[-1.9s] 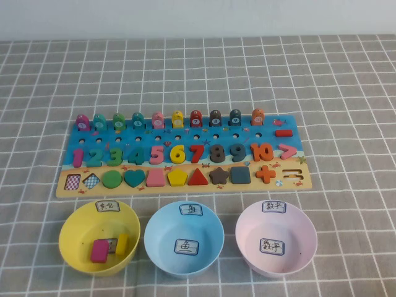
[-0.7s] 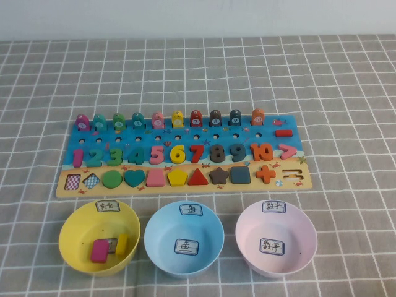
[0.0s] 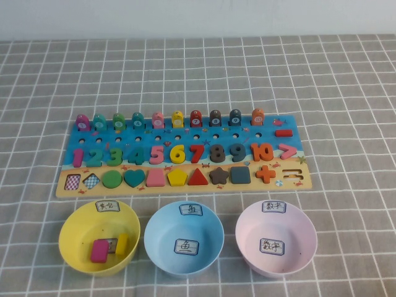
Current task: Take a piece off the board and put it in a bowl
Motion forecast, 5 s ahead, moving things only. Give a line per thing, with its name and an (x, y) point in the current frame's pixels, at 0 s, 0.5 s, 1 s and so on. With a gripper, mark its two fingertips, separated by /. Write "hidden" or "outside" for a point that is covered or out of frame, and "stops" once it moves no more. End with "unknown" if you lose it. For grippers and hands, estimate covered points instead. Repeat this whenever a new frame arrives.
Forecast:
robot's left gripper: outside (3, 151)/(3, 151) (33, 116)/(33, 116) (68, 106)/(68, 106) (85, 104)/(88, 104) (67, 109)/(84, 110) (70, 118)/(86, 119) (73, 117)/(89, 119) stops

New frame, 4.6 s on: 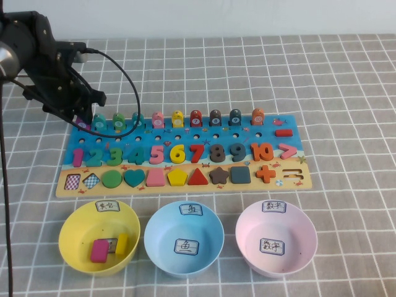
magenta fish peg: (83, 123) (83, 123) (83, 123) (83, 123) (82, 122) (74, 118) (71, 67) (139, 131) (168, 231) (175, 235) (177, 240)
robot's left gripper: (74, 118)/(88, 120) (74, 118)/(88, 119) (75, 119)/(89, 121) (77, 125)/(91, 127) (78, 121)/(88, 122) (69, 118)/(79, 119) (66, 66)/(78, 68) (133, 127)/(145, 132) (165, 226)/(175, 234) (171, 232)/(181, 239) (178, 237)/(188, 244)

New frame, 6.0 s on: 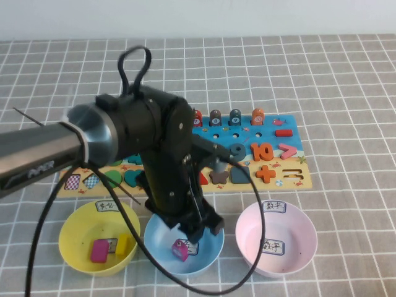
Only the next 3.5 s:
robot's left gripper: (176, 229)/(195, 242) (158, 178)/(158, 178) (128, 205)/(128, 205) (128, 202)/(128, 202) (129, 206)/(129, 206) outside outside outside

